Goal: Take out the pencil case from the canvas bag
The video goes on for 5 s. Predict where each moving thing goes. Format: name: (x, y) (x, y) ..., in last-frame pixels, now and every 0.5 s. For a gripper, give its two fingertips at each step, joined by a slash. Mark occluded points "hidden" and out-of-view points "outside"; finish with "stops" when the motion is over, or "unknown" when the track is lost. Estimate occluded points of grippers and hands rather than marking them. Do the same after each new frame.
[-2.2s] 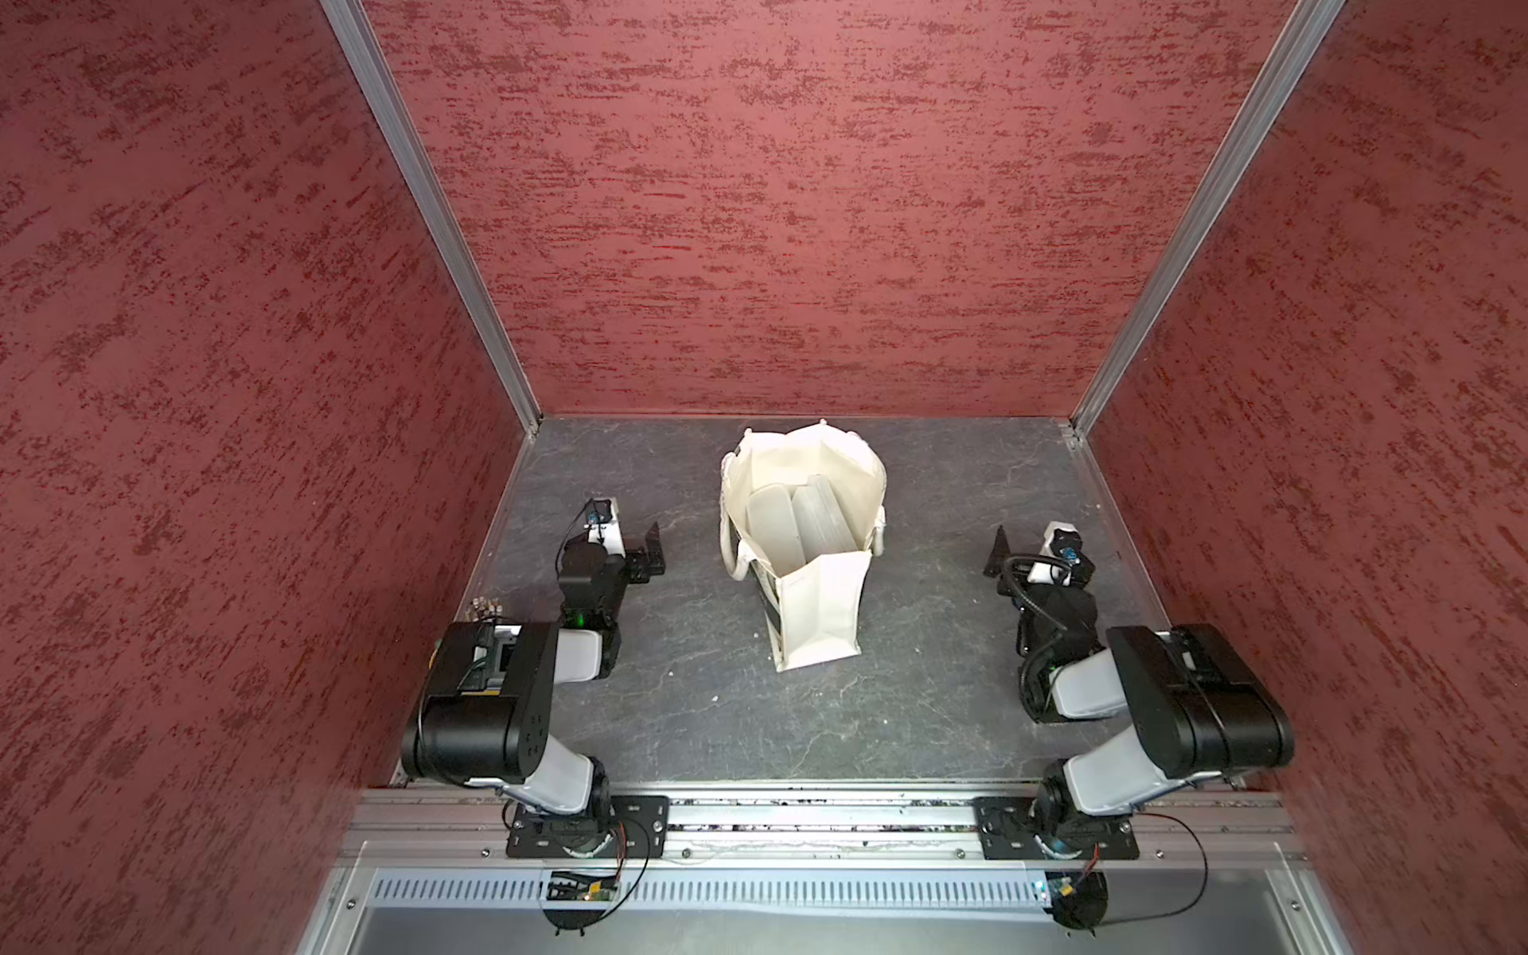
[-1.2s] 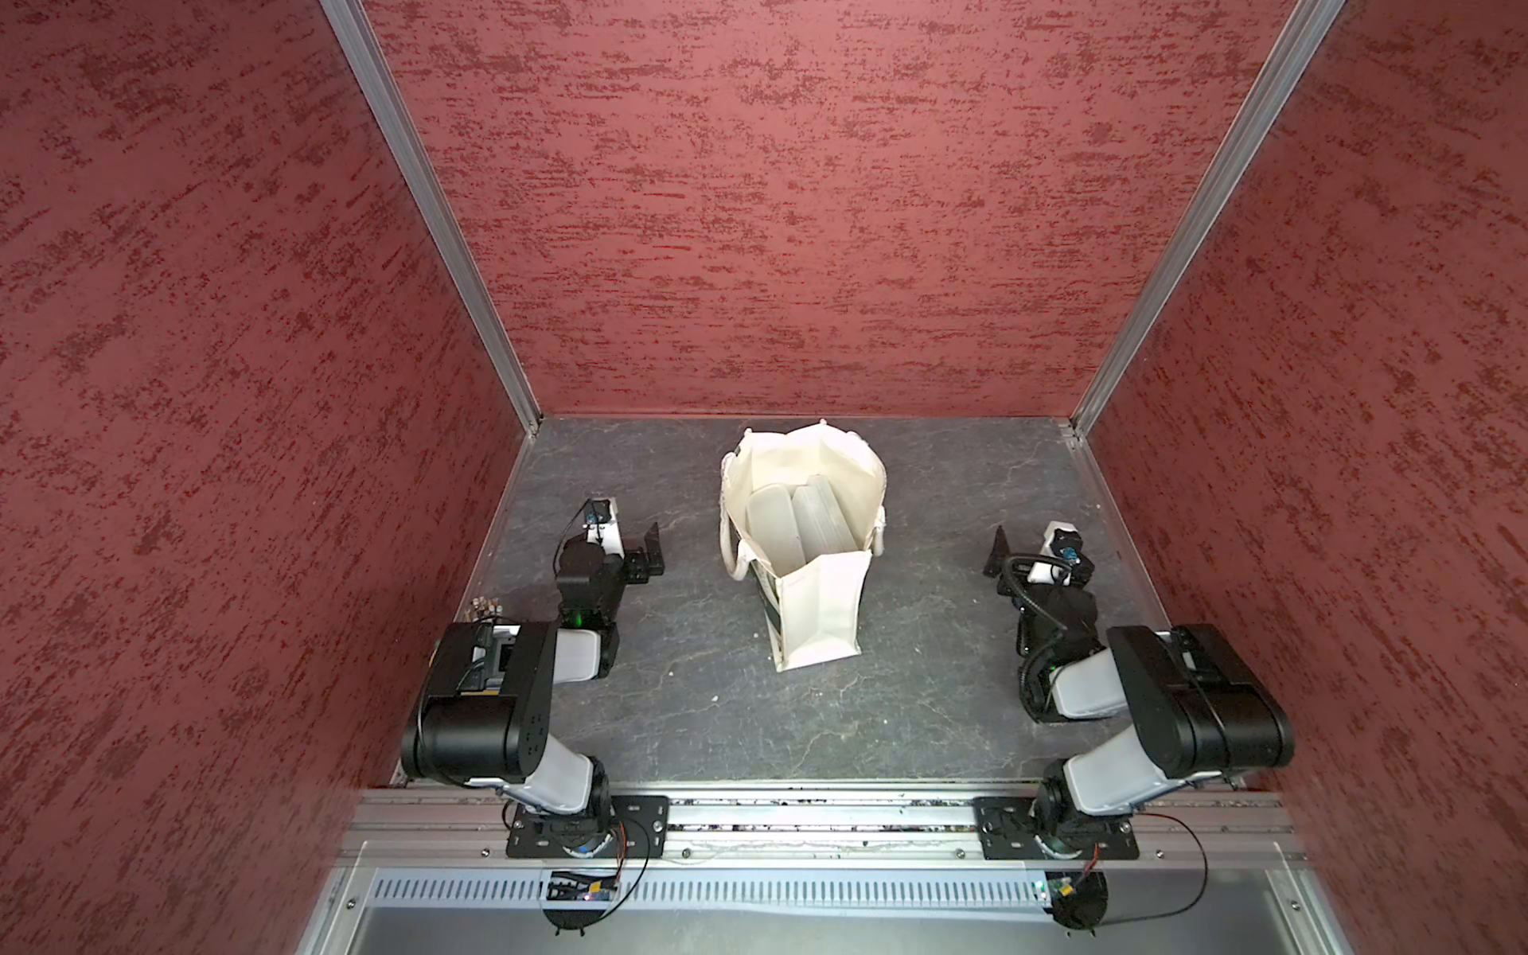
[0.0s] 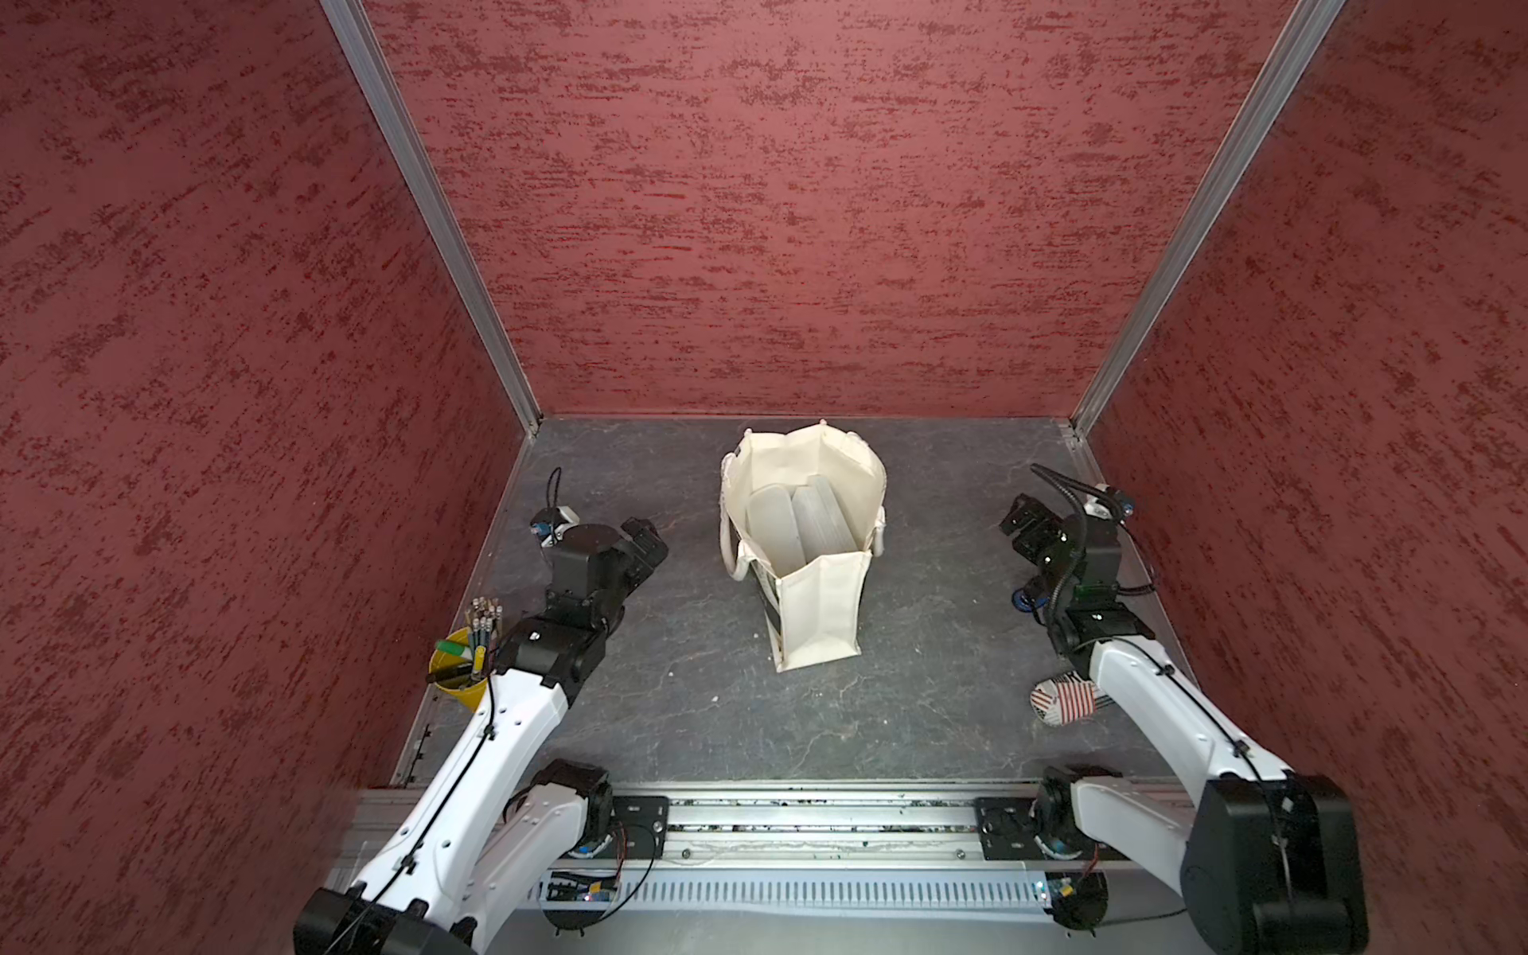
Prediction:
cream canvas bag with floral print: (805, 540) (805, 540) (805, 540) (805, 540) (805, 540) (805, 540) (803, 540) (801, 538) (794, 534) (806, 555) (817, 569)
translucent plastic pencil case: (824, 523) (824, 523) (824, 523) (824, 523) (824, 523) (824, 523) (822, 523) (818, 523) (808, 524) (815, 554) hidden
robot's left gripper: (605, 565)/(650, 524) (653, 585)/(684, 532) (730, 584)/(765, 534) (759, 573)/(801, 525) (718, 570)/(770, 530) (725, 570)/(760, 544) (747, 553)/(751, 549) (747, 551)/(751, 548) (728, 533)/(733, 532) (746, 519)/(751, 521) (781, 557)/(786, 560)
robot's right gripper: (1018, 496)/(1063, 530) (983, 509)/(1026, 539) (981, 515)/(1024, 544) (983, 516)/(1027, 544) (981, 524)/(1026, 552) (985, 525)/(1030, 553) (986, 525)/(1032, 554) (985, 524)/(1028, 554) (979, 529)/(1021, 559) (983, 519)/(1019, 547) (963, 537)/(990, 557)

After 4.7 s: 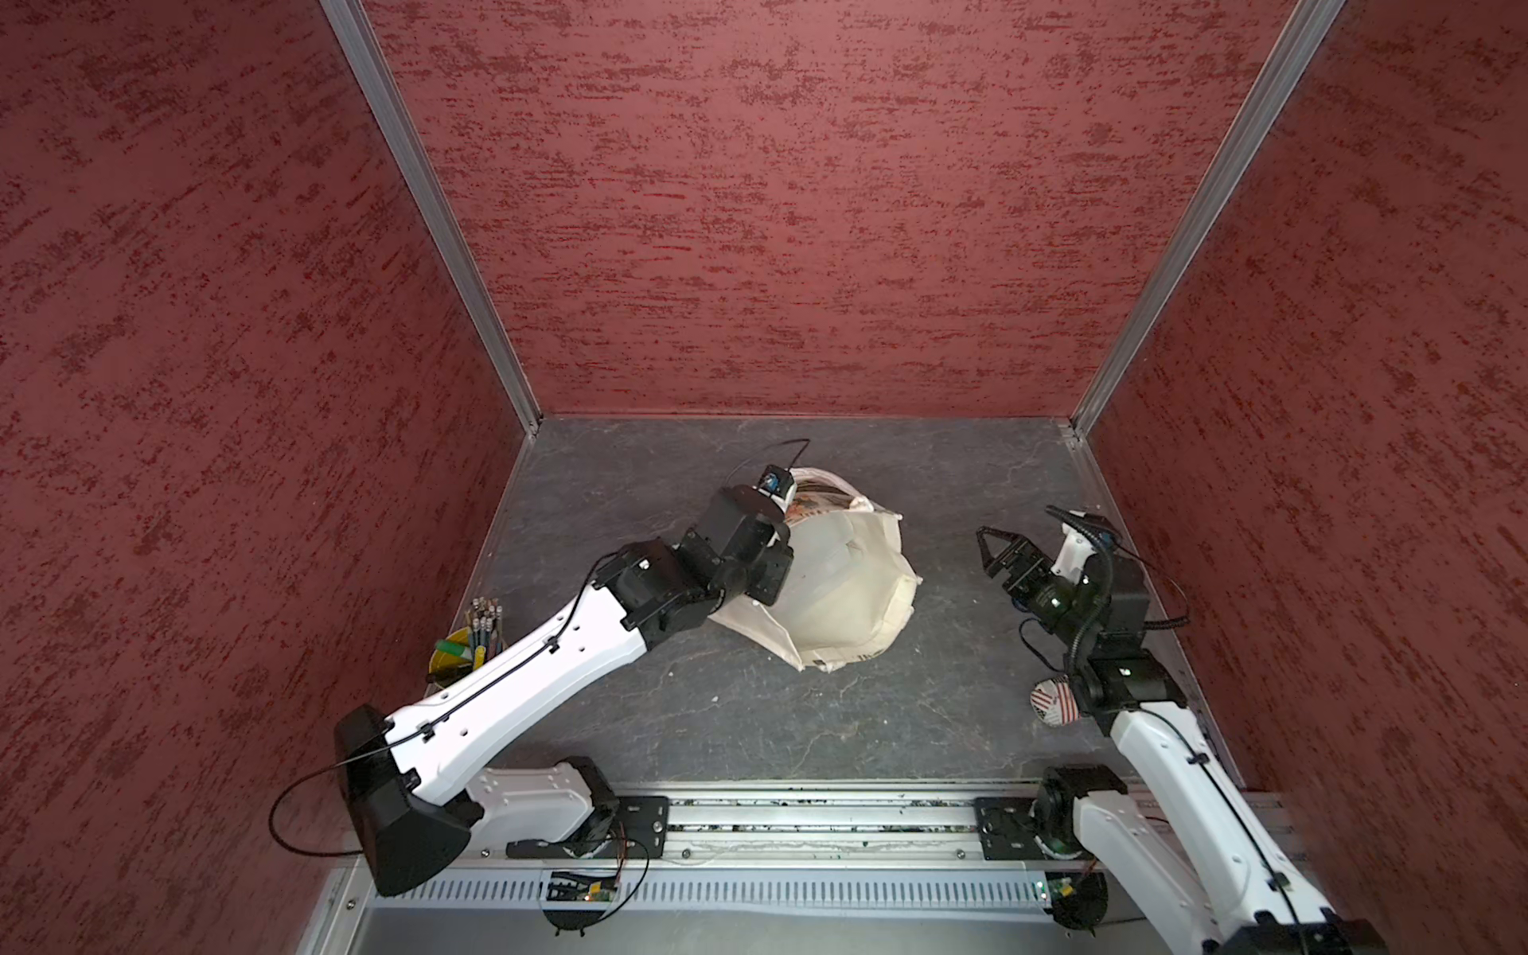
robot's left gripper: (770, 541)/(775, 544) (784, 558)/(789, 560) (794, 553)/(799, 555) (800, 551)/(805, 553) (808, 556)/(813, 558) (807, 566)/(813, 568) (810, 572)/(815, 574) (808, 580)/(813, 582) (820, 592)/(824, 595) stops
robot's right gripper: (977, 530)/(1010, 557) (928, 570)/(952, 585) (823, 654)/(858, 655) (813, 636)/(854, 638) (811, 588)/(848, 600) (813, 570)/(840, 591) (801, 571)/(823, 593) (792, 578)/(808, 598) (821, 562)/(831, 579) (810, 540)/(814, 562) (815, 567)/(818, 584)

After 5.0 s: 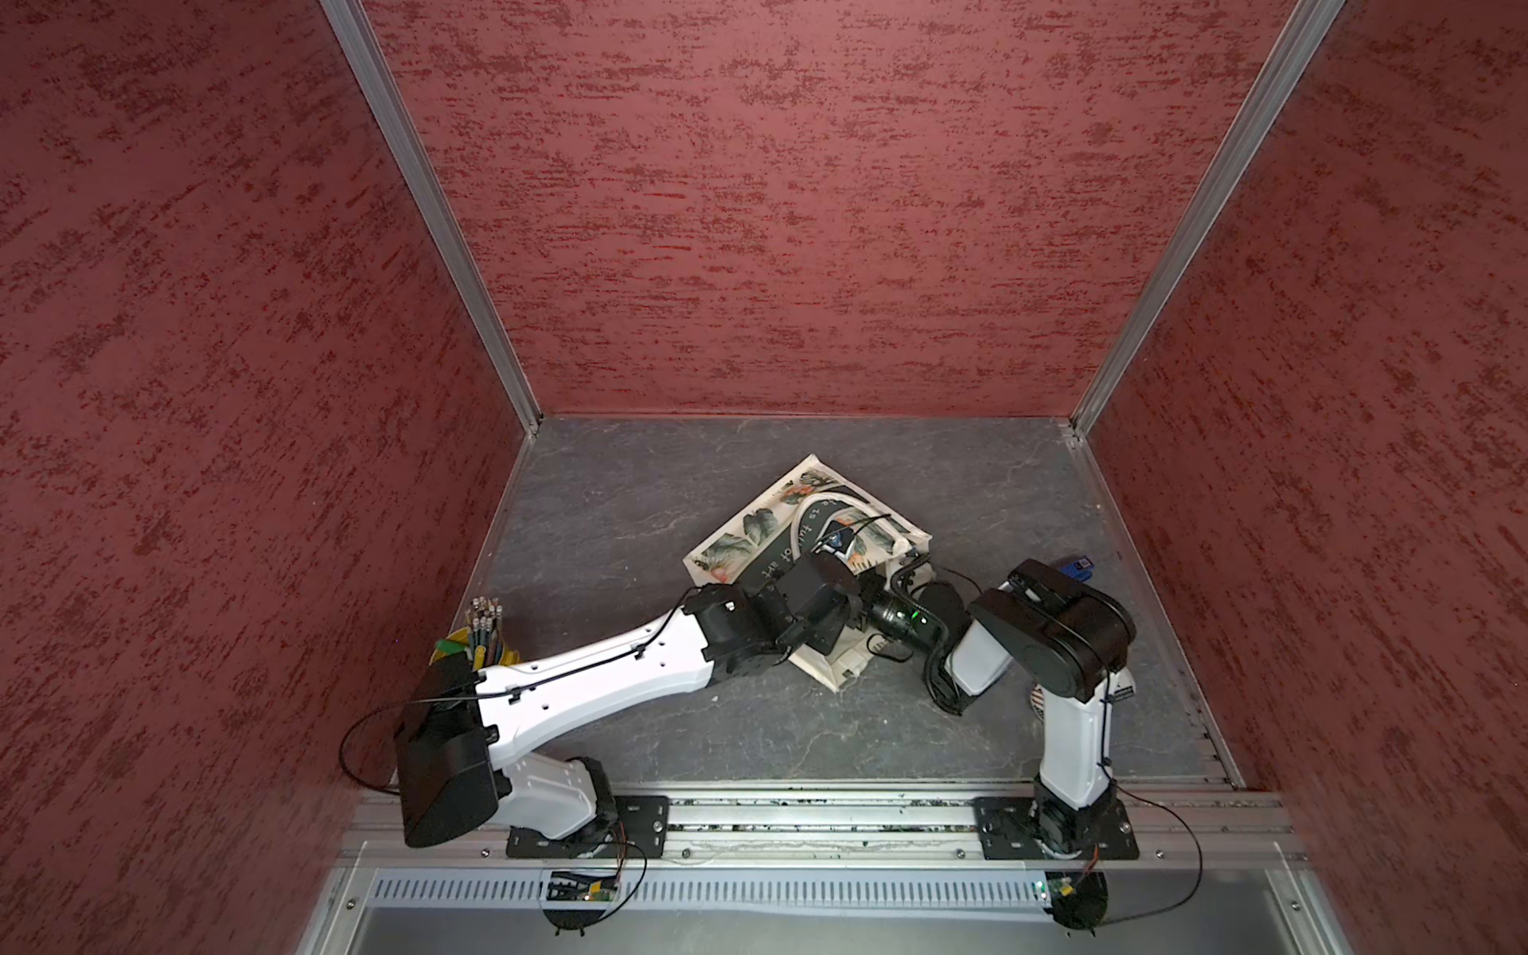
robot's right gripper: (815, 567)/(818, 584) (820, 598)/(825, 610) (830, 613)/(837, 624) (847, 606)/(856, 625) (838, 579)/(844, 599) (829, 563)/(834, 587) (827, 561)/(829, 588) (826, 561)/(837, 581) (843, 575)/(857, 589) (850, 592)/(858, 603) (850, 607)/(855, 616)

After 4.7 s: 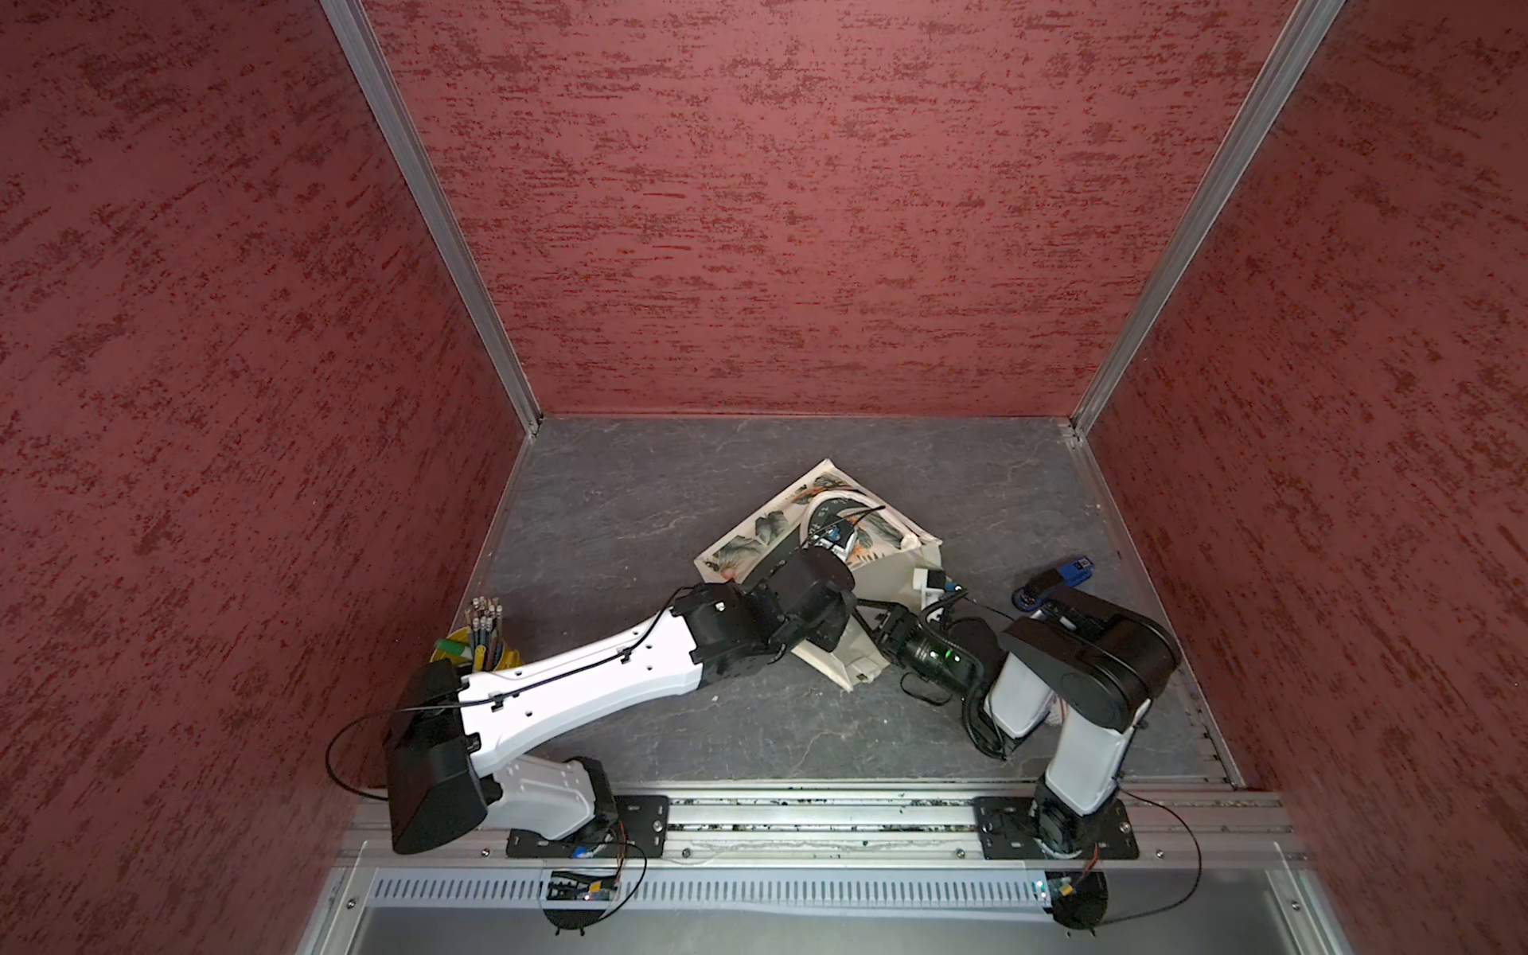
cream canvas bag with floral print: (821, 568) (819, 568) (817, 568) (817, 568) (817, 568) (817, 567) (817, 565) (817, 564) (819, 561) (809, 549) (788, 548)
translucent plastic pencil case: hidden hidden hidden hidden hidden hidden hidden (864, 597) (881, 599) (896, 608) (915, 606)
robot's left gripper: (832, 587)/(837, 590) (831, 586)/(836, 589) (820, 580)/(825, 583) (818, 579)/(823, 582) (818, 579)/(823, 581) (818, 578)/(823, 581) (819, 579)/(824, 581) (824, 577)/(829, 579) (826, 571)/(831, 574) (800, 543)/(805, 545) (758, 537)/(763, 538)
robot's right gripper: (850, 601)/(858, 613) (850, 606)/(853, 612) (860, 595)/(861, 596) (867, 609)/(870, 611) (880, 615)/(887, 619) (878, 626)/(890, 641) (857, 610)/(865, 629) (845, 590)/(848, 598) (858, 592)/(860, 595) (880, 613)/(882, 614) (900, 614)/(903, 617)

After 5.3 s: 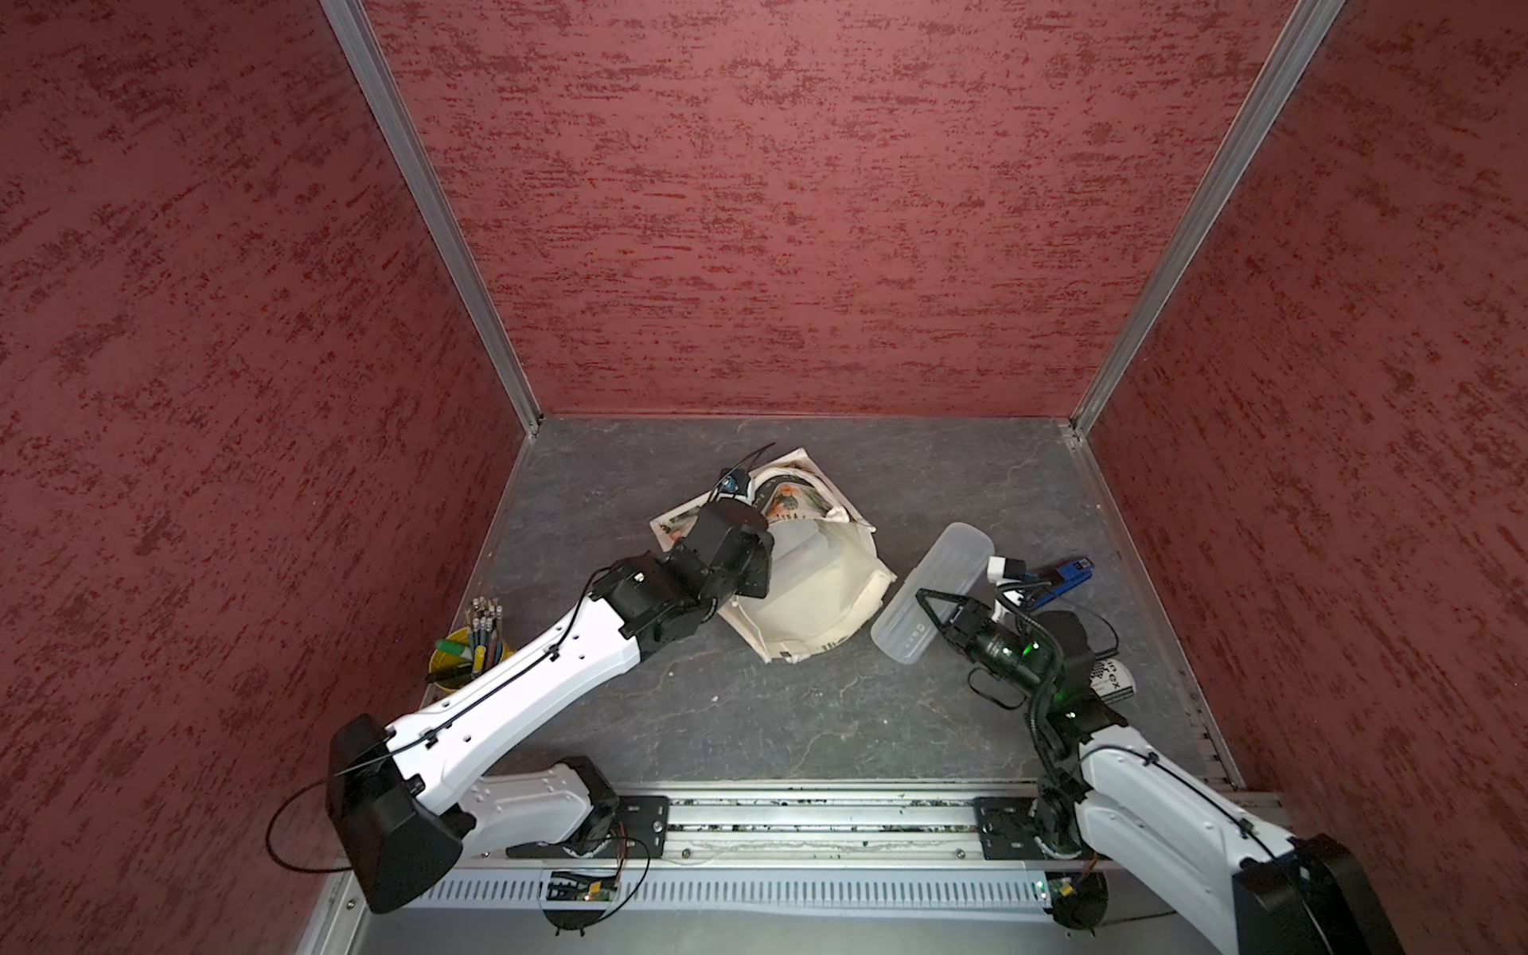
cream canvas bag with floral print: (778, 554) (780, 557) (787, 563) (792, 569) (805, 563) (814, 568) stops
translucent plastic pencil case: (931, 592) (954, 551) (964, 524) (964, 497) (960, 494) (957, 501) stops
robot's left gripper: (749, 543)/(754, 544) (759, 557)/(764, 558) (771, 564)/(776, 566) (771, 567)/(776, 569) (791, 565)/(797, 567) (800, 569)/(805, 570) (795, 579)/(801, 580) stops
robot's right gripper: (916, 593)/(920, 598) (942, 546)/(944, 551) (953, 524)/(955, 532) (958, 485)/(961, 494) (953, 485)/(955, 495) (951, 494)/(954, 504) (952, 486)/(957, 500) (951, 486)/(964, 513) (956, 490)/(977, 529) (963, 499)/(985, 537) (948, 542)/(971, 565)

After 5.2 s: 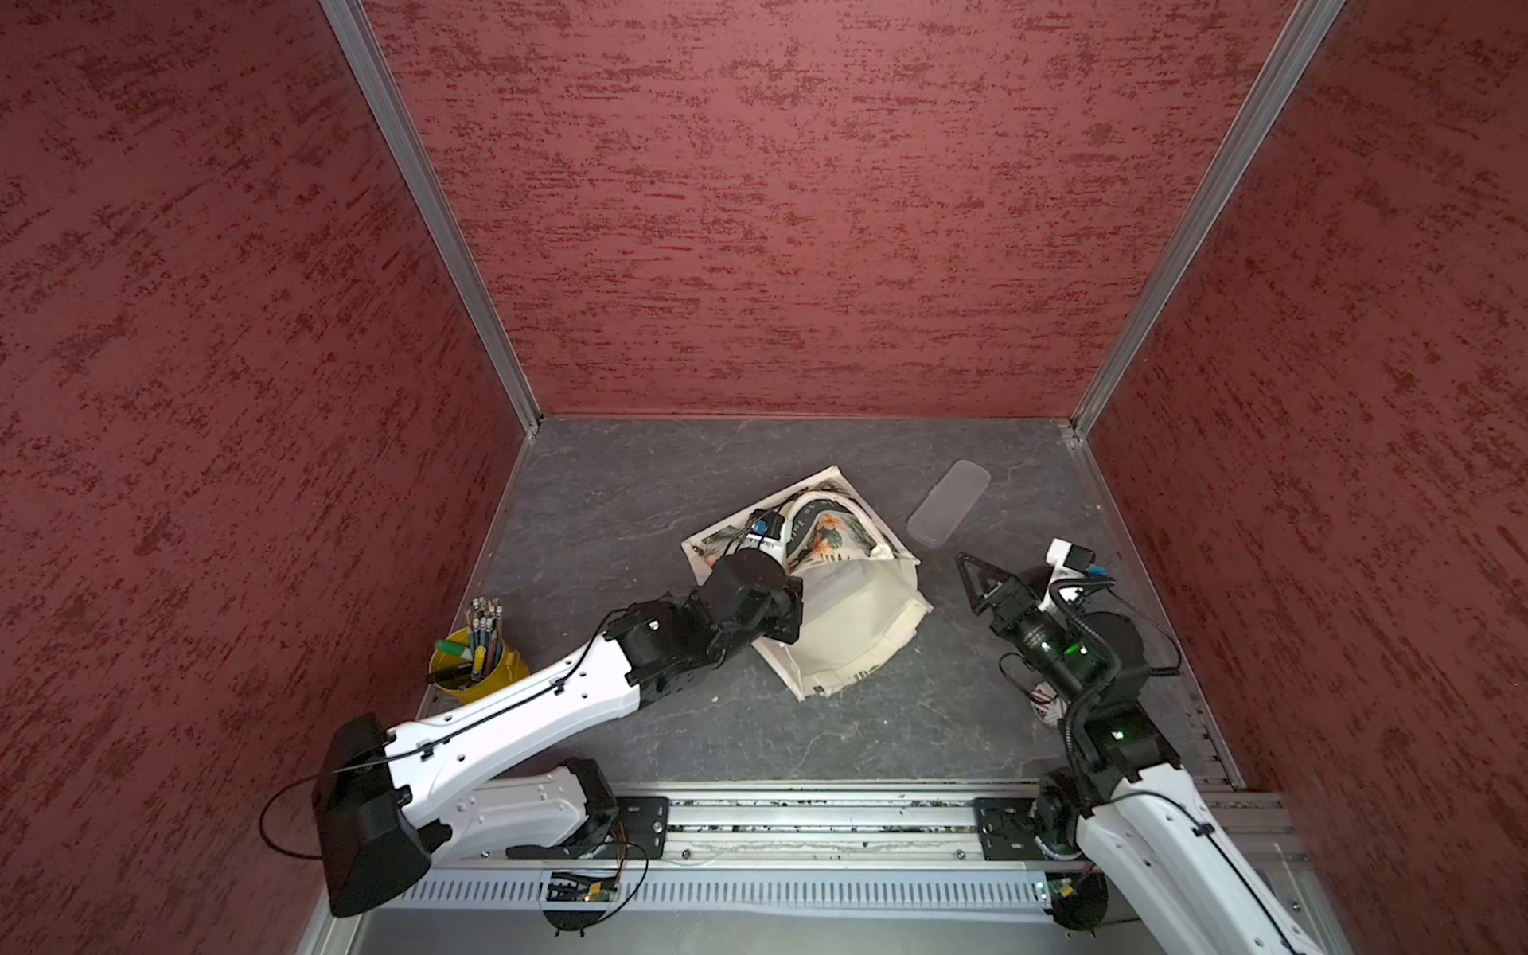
robot's left gripper: (795, 581)/(800, 582) (800, 578)/(805, 579) (801, 577)/(806, 578) (806, 573)/(811, 574) (804, 572)/(809, 574) (804, 575)/(809, 577) (803, 583)/(808, 585) (804, 585)/(809, 586) (809, 590)/(814, 592) (826, 588)/(831, 590) (829, 582)/(834, 584)
robot's right gripper: (955, 557)/(975, 572) (952, 589)/(972, 598) (939, 603)/(960, 607) (896, 630)/(921, 630) (841, 659)/(875, 652) (807, 652)/(848, 647) (812, 619)/(851, 628) (810, 592)/(835, 610) (807, 596)/(826, 619) (802, 582)/(819, 604) (801, 577)/(821, 599)

